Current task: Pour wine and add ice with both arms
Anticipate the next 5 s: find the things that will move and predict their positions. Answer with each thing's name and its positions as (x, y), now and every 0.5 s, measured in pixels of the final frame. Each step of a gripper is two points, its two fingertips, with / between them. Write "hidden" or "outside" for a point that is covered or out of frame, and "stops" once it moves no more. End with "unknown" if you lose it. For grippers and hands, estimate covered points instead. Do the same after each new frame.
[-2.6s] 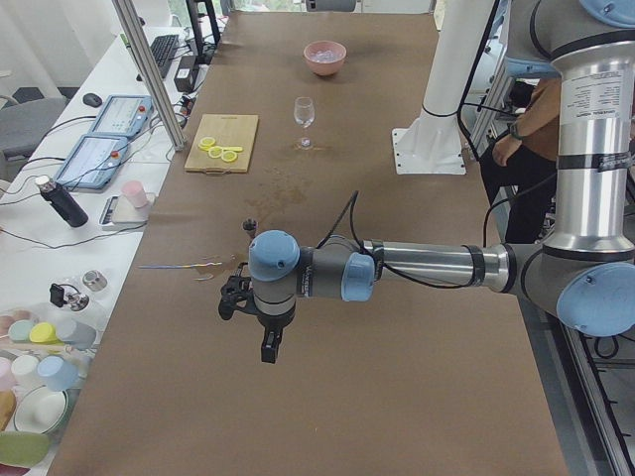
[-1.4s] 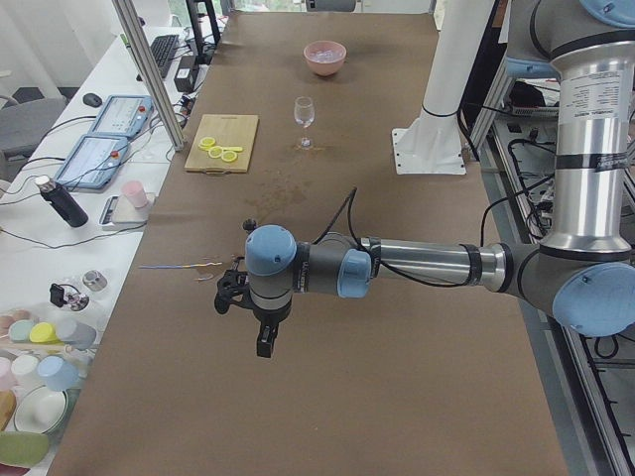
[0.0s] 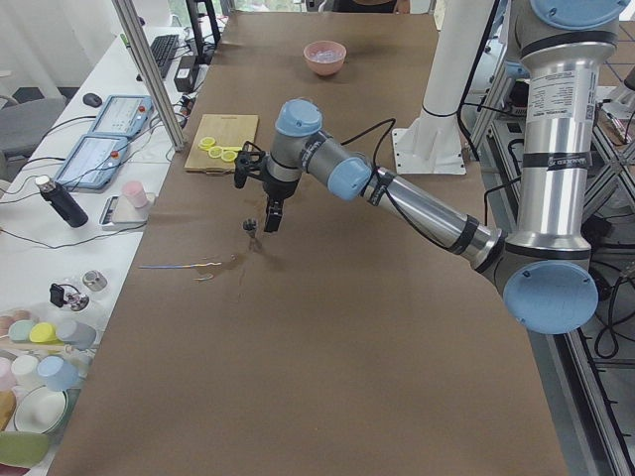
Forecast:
steel jigger: (252, 235) (252, 235) (252, 235) (252, 235) (252, 235) (252, 235) (252, 235) (252, 235) (251, 231) (250, 225) (250, 218)
robot's left gripper: (268, 232)/(271, 204) (274, 217)/(273, 193) (279, 222)/(275, 201) (274, 232)/(271, 211) (266, 232)/(262, 213) (265, 240)/(262, 222) (262, 245)/(259, 226) (249, 244)/(244, 226) (246, 250)/(241, 232) (245, 252)/(241, 234) (241, 240)/(241, 236)

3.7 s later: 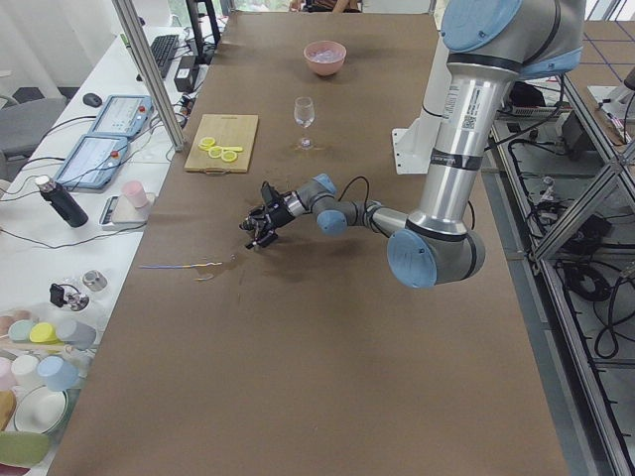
steel jigger: (252, 235) (251, 228) (250, 222) (249, 215) (259, 171) (270, 127) (292, 105) (303, 98) (313, 93) (323, 88) (322, 89)
robot's left gripper: (246, 247)/(241, 229) (246, 252)/(241, 233) (243, 249)/(240, 239) (243, 227)/(242, 223) (245, 185)/(245, 180) (261, 136)/(262, 132) (286, 111)/(287, 108) (296, 103)/(298, 99) (309, 103)/(311, 100) (316, 98)/(318, 95) (317, 101)/(319, 98)

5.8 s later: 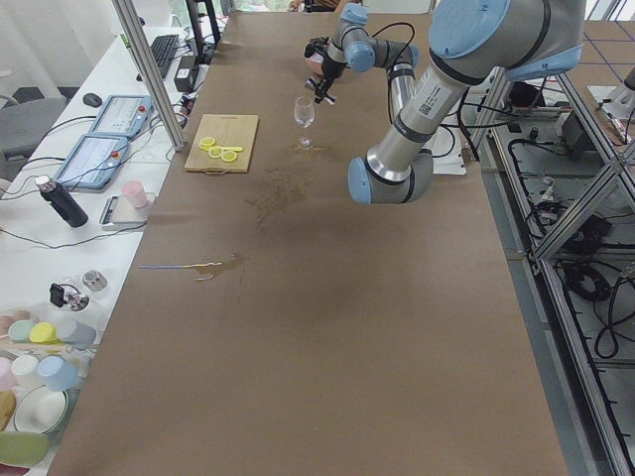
steel jigger: (320, 91) (318, 85) (317, 83) (317, 82) (315, 80) (312, 79) (299, 84) (286, 89) (277, 104) (272, 126) (272, 147)
robot's left gripper: (317, 103)/(319, 101) (315, 101)/(317, 98) (315, 96)/(317, 94) (317, 96)/(320, 95) (313, 91)/(316, 90) (312, 92)/(315, 91) (306, 86)/(308, 85) (286, 97)/(289, 95) (268, 115)/(270, 112) (259, 140)/(259, 136) (264, 158)/(264, 154)

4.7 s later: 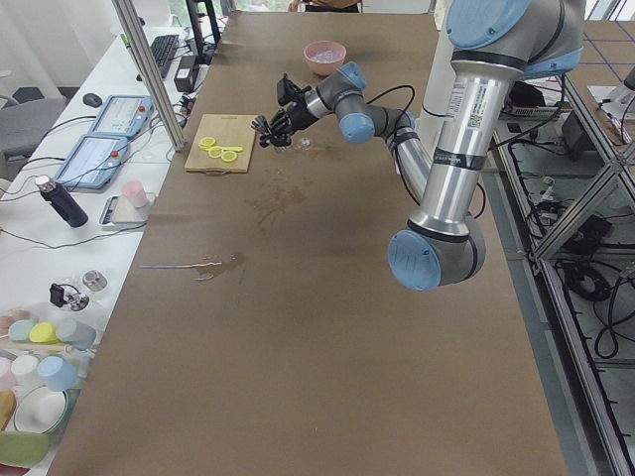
steel jigger: (270, 134) (273, 155) (276, 175) (277, 183) (278, 188) (279, 193) (280, 195) stops
robot's left gripper: (261, 146)/(261, 142) (266, 167)/(265, 163) (269, 185)/(268, 181) (268, 196)/(267, 192) (266, 198)/(265, 194) (269, 201)/(268, 197) (271, 202)/(269, 197) (273, 205)/(269, 193) (280, 201)/(274, 183) (290, 187)/(286, 168) (283, 178)/(284, 162)

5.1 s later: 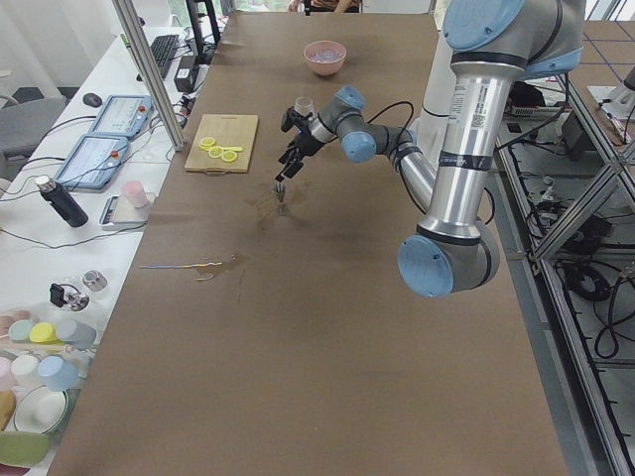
clear ice cube: (327, 55) (327, 55) (327, 55) (327, 55) (327, 55) (327, 55) (325, 50) (314, 42) (310, 58) (306, 73) (302, 88)
robot's left gripper: (277, 180)/(280, 164) (246, 196)/(256, 177) (228, 197)/(241, 176) (227, 197)/(240, 177) (227, 197)/(240, 176) (226, 196)/(240, 176) (225, 196)/(238, 175) (220, 200)/(233, 179) (201, 224)/(216, 202) (195, 241)/(210, 218) (196, 245)/(212, 221)
robot's right gripper: (308, 16)/(309, 8) (315, 36)/(314, 27) (324, 49)/(322, 40) (327, 56)/(324, 46) (327, 58)/(325, 51) (328, 58)/(326, 53) (325, 53)/(324, 50) (312, 42)/(311, 40) (296, 50)/(295, 48) (299, 79)/(299, 77) (302, 88)/(303, 87)

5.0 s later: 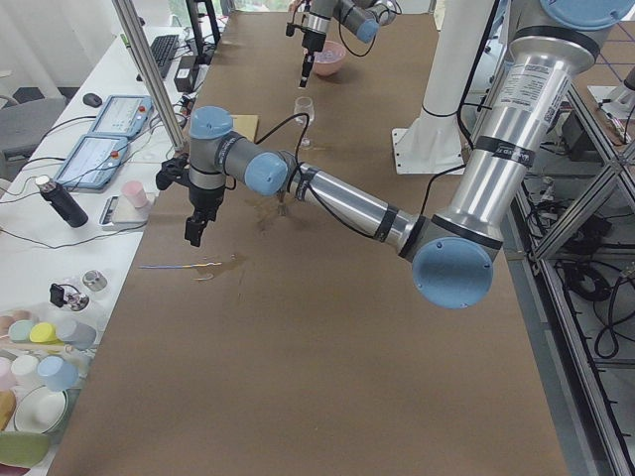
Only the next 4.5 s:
clear ice cube: (302, 87) (303, 100) (304, 112) (305, 122) stops
robot's left gripper: (196, 245)/(211, 221) (196, 246)/(211, 223) (195, 245)/(210, 222) (191, 255)/(207, 230) (195, 288)/(215, 261) (215, 340)/(235, 308) (233, 364)/(246, 326) (252, 364)/(261, 326) stops
robot's right gripper: (302, 87)/(302, 86) (304, 94)/(304, 93) (306, 92)/(306, 88) (302, 61)/(303, 56) (303, 31)/(301, 22) (306, 10)/(303, 1) (306, 8)/outside stops

